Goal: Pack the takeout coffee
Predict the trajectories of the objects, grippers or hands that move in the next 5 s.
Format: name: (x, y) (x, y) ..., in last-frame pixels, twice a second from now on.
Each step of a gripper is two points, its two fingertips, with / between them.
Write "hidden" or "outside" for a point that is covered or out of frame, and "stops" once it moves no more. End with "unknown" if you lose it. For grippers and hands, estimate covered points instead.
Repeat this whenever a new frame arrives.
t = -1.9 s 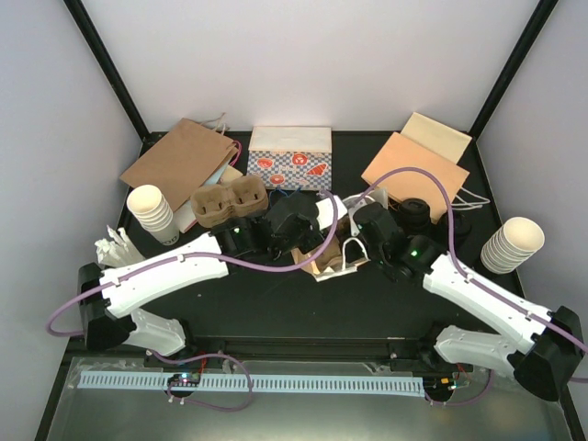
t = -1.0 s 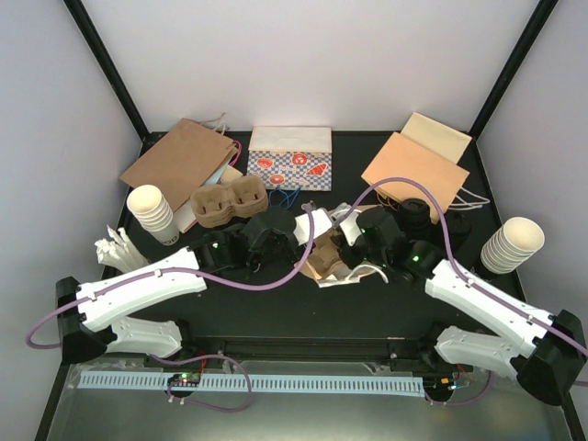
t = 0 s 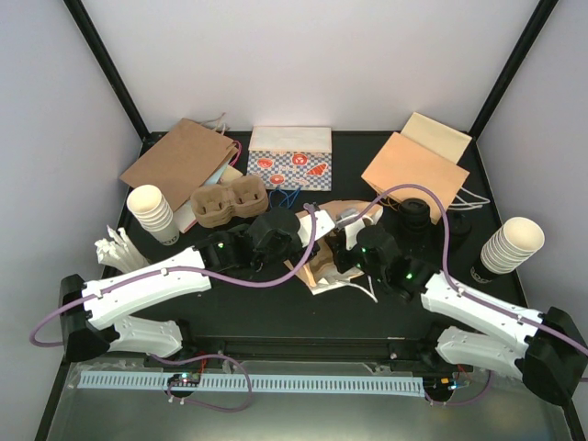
open orange paper bag with white handles: (336, 244) (337, 244) (339, 244) (339, 244) (339, 249) (345, 255) (349, 260) (345, 260) (342, 257) (335, 261) (328, 276)
brown pulp cup carrier: (334, 250) (334, 250) (336, 251) (336, 253) (335, 255) (338, 257) (340, 259) (337, 261) (334, 259) (326, 262) (319, 274)
robot's left gripper: (321, 229)/(321, 229) (325, 233)/(325, 234) (327, 235)/(327, 235) (325, 219)/(325, 220) (328, 231)/(328, 231) (325, 233)/(325, 234) (329, 233)/(329, 234) (329, 240)/(329, 240) (321, 236)/(321, 237) (284, 207)/(302, 219) (279, 214)/(298, 225)
robot's right gripper: (327, 239)/(332, 235) (327, 241)/(333, 238) (331, 241)/(338, 238) (331, 246)/(337, 244) (326, 248)/(333, 245) (335, 246)/(341, 243) (341, 250)/(348, 248) (329, 250)/(336, 248) (321, 250)/(327, 248) (322, 256)/(328, 253) (313, 275)/(319, 271)

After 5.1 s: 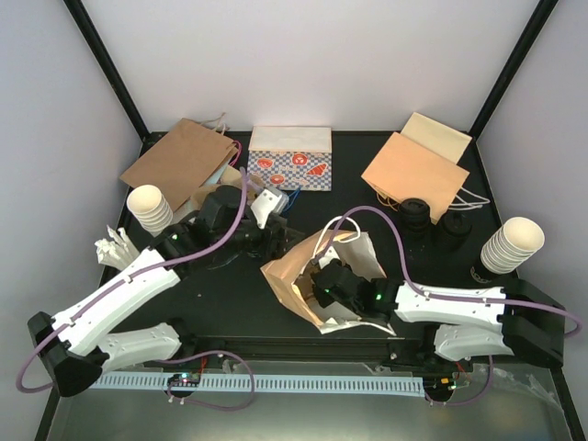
open orange paper bag with white handles: (326, 280) (326, 279) (325, 278) (330, 270) (336, 268) (333, 268) (330, 270) (326, 273) (326, 277) stops
brown pulp cup carrier: (317, 278) (317, 278) (317, 278) (323, 271) (330, 267) (328, 266) (326, 265) (323, 268) hidden hidden hidden
robot's left gripper: (286, 223)/(303, 237) (295, 232)/(311, 255) (300, 240)/(314, 257) (306, 239)/(306, 239) (315, 233)/(315, 234) (306, 243)/(306, 243) (307, 246)/(307, 246) (310, 249)/(310, 249) (313, 255)/(313, 256) (314, 260)/(314, 260) (315, 261)/(315, 261)
robot's right gripper: (312, 276)/(318, 272) (311, 274)/(317, 271) (311, 274)/(317, 270) (317, 268)/(324, 265) (326, 263)/(333, 261) (315, 261)/(323, 258) (305, 267)/(331, 255) (309, 286)/(326, 260) (325, 279)/(325, 279) (323, 282)/(323, 282) (325, 263)/(325, 263)

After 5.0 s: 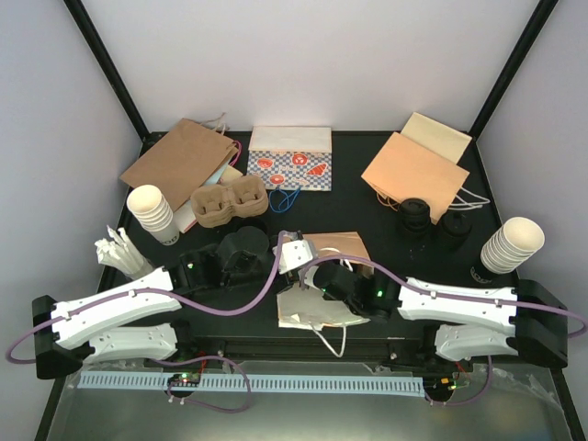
robot's right gripper: (325, 263)/(325, 263) (326, 263)/(326, 263) (325, 287)/(325, 287) (325, 280)/(325, 280) (321, 280)/(321, 280) (323, 275)/(323, 275) (324, 270)/(324, 270) (310, 290)/(310, 290) (303, 292)/(303, 292) (312, 278)/(312, 278) (320, 282)/(320, 282)

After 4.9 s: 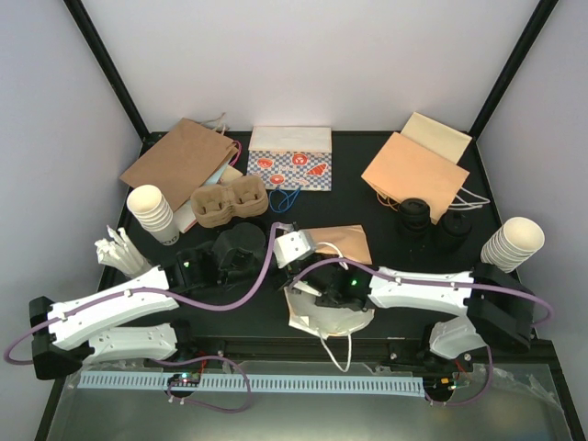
robot's left gripper: (315, 254)/(315, 255) (315, 257)/(315, 257) (318, 255)/(318, 255) (327, 242)/(327, 242) (324, 251)/(324, 251) (316, 266)/(316, 266) (316, 273)/(316, 273) (317, 264)/(317, 264) (319, 259)/(319, 259) (316, 259)/(316, 259) (311, 257)/(311, 258)
robot's right gripper: (319, 280)/(319, 280) (317, 293)/(317, 293) (315, 290)/(315, 290) (321, 269)/(321, 269) (318, 279)/(318, 279) (306, 294)/(306, 294) (312, 288)/(312, 288) (309, 292)/(309, 292) (306, 294)/(306, 294) (301, 286)/(301, 286) (299, 285)/(299, 285)

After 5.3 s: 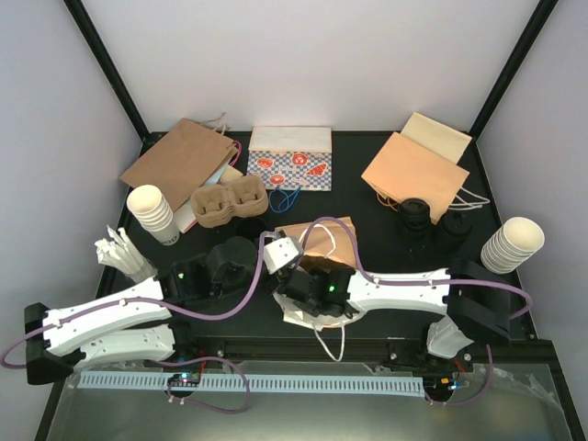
open orange paper bag with white handles: (319, 272) (311, 276) (311, 279) (311, 276) (312, 275) (317, 276) (323, 279) (323, 281) (334, 282) stops
robot's left gripper: (303, 258)/(303, 258) (303, 262)/(303, 262) (301, 267)/(301, 267) (296, 267)/(296, 267) (297, 264)/(297, 264) (303, 259)/(303, 259) (308, 254)/(308, 254) (310, 261)/(310, 261) (312, 260)/(312, 260) stops
robot's right gripper: (308, 286)/(308, 286) (309, 283)/(309, 283) (306, 284)/(306, 284) (311, 284)/(311, 284) (323, 275)/(323, 275) (326, 272)/(326, 272) (330, 269)/(330, 269) (325, 267)/(325, 267) (328, 262)/(328, 262) (328, 259)/(328, 259) (324, 261)/(324, 261)

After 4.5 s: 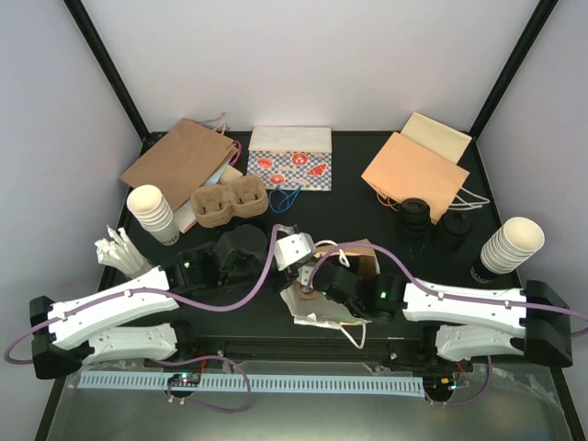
open orange paper bag with white handles: (332, 282) (334, 285) (336, 287) (333, 292) (335, 294) (339, 289) (341, 258) (346, 243) (345, 226) (340, 210) (340, 203)
brown pulp cup carrier: (329, 283) (330, 285) hidden hidden hidden (339, 287) (337, 268) (346, 254) hidden hidden (342, 220)
robot's left gripper: (314, 257)/(314, 257) (316, 258)/(316, 258) (313, 269)/(313, 269) (316, 278)/(316, 278) (317, 277)/(317, 277) (325, 265)/(325, 265) (321, 232)/(321, 232) (325, 213)/(325, 214) (324, 193)/(324, 193) (314, 177)/(314, 177) (305, 171)/(312, 172)
robot's right gripper: (328, 259)/(328, 259) (323, 261)/(323, 261) (326, 269)/(326, 269) (320, 270)/(320, 270) (320, 270)/(320, 270) (326, 268)/(326, 268) (335, 228)/(335, 228) (368, 164)/(368, 164) (401, 153)/(413, 152) (394, 188)/(439, 189) (384, 211)/(426, 213)

